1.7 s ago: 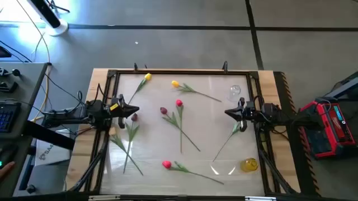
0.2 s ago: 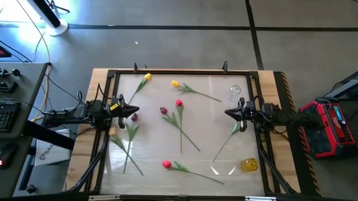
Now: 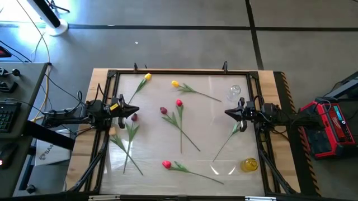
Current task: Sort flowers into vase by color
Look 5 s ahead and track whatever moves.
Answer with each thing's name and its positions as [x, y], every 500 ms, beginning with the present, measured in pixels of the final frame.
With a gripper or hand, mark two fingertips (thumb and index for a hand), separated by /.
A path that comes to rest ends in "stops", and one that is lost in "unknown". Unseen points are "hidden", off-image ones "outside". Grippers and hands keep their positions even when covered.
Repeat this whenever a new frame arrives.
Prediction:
yellow tulip: [139, 89] [139, 89] [139, 89] [139, 89] [139, 89] [139, 89] [139, 89] [139, 89] [139, 89] [142, 88] [151, 84]
robot's left gripper: [140, 109]/[140, 109] [140, 109]/[140, 109] [140, 109]/[140, 109] [140, 106]/[140, 106] [142, 98]/[144, 101] [139, 88]/[143, 91] [135, 85]/[139, 88] [137, 89]/[141, 92] [139, 90]/[141, 91] [142, 90]/[142, 90] [153, 84]/[153, 84]

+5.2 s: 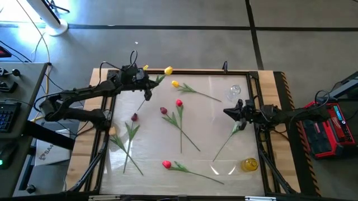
yellow tulip: [157, 83] [166, 86] [167, 95] [162, 90] [158, 88] [158, 88] [167, 86] [174, 83] [176, 82] stops
robot's left gripper: [159, 85]/[159, 85] [167, 89]/[167, 89] [169, 96]/[169, 96] [165, 92]/[165, 92] [160, 89]/[160, 89] [161, 93]/[161, 93] [172, 90]/[172, 90] [179, 85]/[179, 85] [178, 86]/[178, 86] stops
robot's right gripper: [224, 111]/[224, 111] [229, 106]/[229, 106] [229, 93]/[229, 93] [220, 87]/[220, 87] [220, 78]/[220, 78] [200, 85]/[200, 83] [195, 78]/[197, 70] [179, 85]/[182, 76] [175, 86]/[177, 80] [175, 81]/[175, 81] [176, 82]/[176, 82]

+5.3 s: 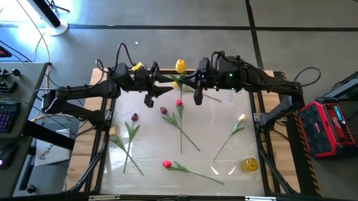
yellow tulip: [181, 79] [192, 75] [208, 79] [223, 82] [241, 87] [256, 91] [259, 93] [263, 87] [266, 77] [263, 70] [256, 69]
robot's right gripper: [180, 79]/[180, 79] [193, 73]/[193, 73] [199, 77]/[199, 77] [222, 82]/[222, 82] [249, 84]/[249, 84] [253, 89]/[253, 89] [258, 92]/[258, 92] [262, 85]/[262, 85] [268, 74]/[268, 74] [263, 68]/[263, 68] [255, 67]/[255, 67]

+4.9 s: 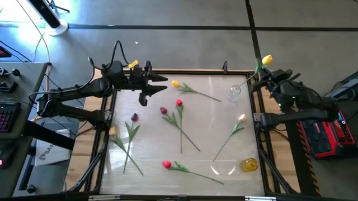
yellow tulip: [258, 68] [248, 71] [241, 74] [240, 78] [241, 78] [240, 77] [239, 77] [239, 77] [242, 77] [245, 82] [245, 82]
clear glass vase: [234, 93] [234, 93] [234, 93] [236, 95] [241, 99] stops
robot's right gripper: [258, 67]/[258, 67] [247, 67]/[247, 67] [241, 73]/[241, 73] [240, 75]/[240, 75] [241, 76]/[241, 76] [240, 74]/[240, 74] [239, 76]/[239, 76] [239, 76]/[239, 76] [240, 75]/[243, 74] [242, 78]/[248, 76] [249, 79]/[254, 76]

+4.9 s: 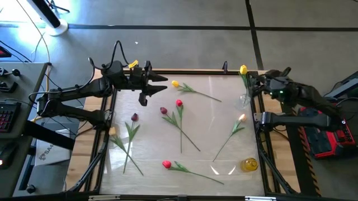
robot's right gripper: [249, 79]/[255, 77] [232, 84]/[236, 79] [209, 92]/[211, 86] [197, 90]/[200, 85] [193, 87]/[197, 83] [192, 95]/[195, 90] [191, 99]/[193, 94] [192, 108]/[194, 102] [192, 110]/[193, 104] [195, 110]/[196, 104] [195, 105]/[198, 99]

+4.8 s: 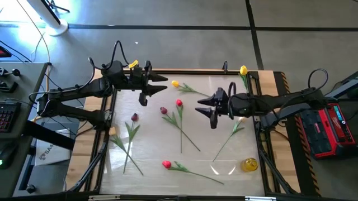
human hand: outside outside outside outside outside outside [182, 200]/[181, 191] [175, 196]/[172, 184] [170, 193]/[168, 180] [169, 193]/[168, 181] [165, 193]/[166, 181]
robot's left gripper: [168, 80]/[167, 87] [168, 80]/[167, 87] [168, 78]/[168, 83] [182, 81]/[183, 86] [191, 85]/[193, 90] [195, 87]/[197, 92] [193, 87]/[194, 93] [185, 83]/[185, 89] [178, 80]/[178, 85] [181, 83]/[180, 87] [178, 84]/[178, 85]
robot's right gripper: [196, 108]/[197, 102] [197, 105]/[199, 100] [202, 106]/[204, 102] [212, 104]/[214, 99] [216, 110]/[219, 106] [217, 111]/[220, 107] [219, 112]/[222, 108] [219, 112]/[222, 108] stops

